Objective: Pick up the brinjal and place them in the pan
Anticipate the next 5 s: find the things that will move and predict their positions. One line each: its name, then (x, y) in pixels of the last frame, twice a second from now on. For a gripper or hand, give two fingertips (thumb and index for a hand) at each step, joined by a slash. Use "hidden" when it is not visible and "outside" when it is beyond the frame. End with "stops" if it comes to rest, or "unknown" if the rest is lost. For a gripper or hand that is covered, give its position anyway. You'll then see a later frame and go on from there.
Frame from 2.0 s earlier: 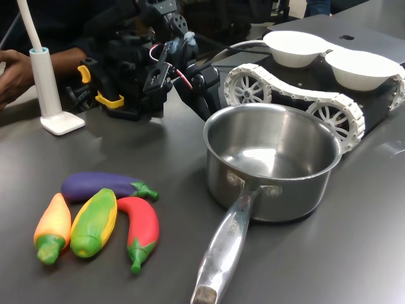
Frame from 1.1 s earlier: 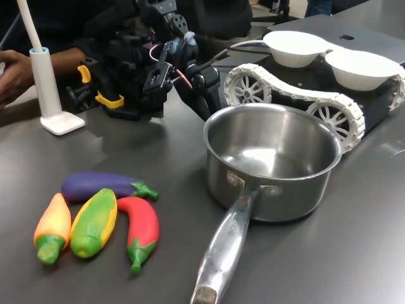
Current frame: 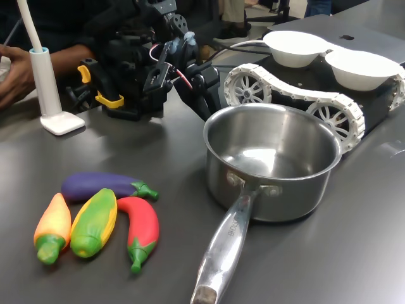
black robot gripper: (218, 122)/(212, 124) (218, 122)/(212, 124) (218, 122)/(212, 124) (211, 117)/(205, 118) (200, 110)/(196, 109) (181, 108)/(179, 106) (148, 121)/(147, 118) (130, 131)/(131, 128) (112, 145)/(117, 141) (99, 160)/(106, 153) (99, 176)/(107, 162)
human hand: (0, 49)/(0, 97) (0, 53)/(0, 98) (0, 63)/(0, 92) (0, 68)/(1, 89) (0, 69)/(2, 87) (0, 65)/(2, 88) (0, 54)/(0, 96) (0, 54)/(0, 98) stops

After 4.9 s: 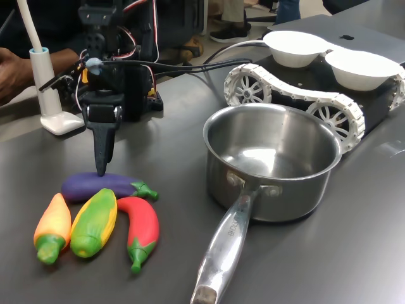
purple toy brinjal: (106, 187) (106, 187) (106, 187) (106, 187) (106, 187) (107, 184) (108, 178) (108, 172) (106, 159) (116, 136) (126, 113)
black robot gripper: (101, 175)/(109, 161) (89, 176)/(99, 162) (88, 175)/(98, 165) (94, 187)/(102, 172) (95, 197)/(101, 179) (102, 193)/(103, 179) (103, 185)/(104, 173) (104, 179)/(105, 167) (102, 167)/(104, 156) (112, 143)/(113, 133) (121, 119)/(123, 111)

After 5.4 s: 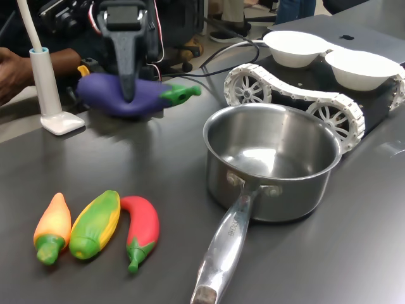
purple toy brinjal: (133, 96) (195, 50) (255, 59) (278, 83) (285, 104) (287, 116) (288, 120) (304, 167) (302, 179) stops
black robot gripper: (128, 101)/(130, 95) (191, 55)/(184, 56) (253, 64)/(239, 65) (278, 89)/(262, 88) (286, 110)/(270, 108) (287, 122)/(271, 118) (290, 125)/(271, 121) (316, 109)/(284, 125) (323, 101)/(281, 130) (293, 115)/(279, 121) (280, 94)/(278, 97)
human hand: (0, 54)/(0, 99) (0, 56)/(0, 101) (0, 65)/(0, 100) outside outside outside (0, 111)/(10, 129) (0, 108)/(0, 128) outside outside outside

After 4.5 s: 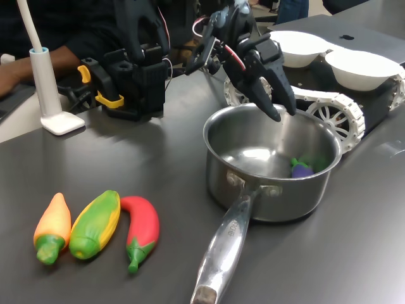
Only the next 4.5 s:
black robot gripper: (293, 115)/(279, 121) (280, 94)/(278, 97) (273, 55)/(270, 60) (258, 35)/(254, 41) (244, 48)/(240, 53) (232, 83)/(227, 86) (220, 117)/(215, 120) (218, 121)/(212, 124) (216, 125)/(210, 127) (216, 125)/(210, 127)

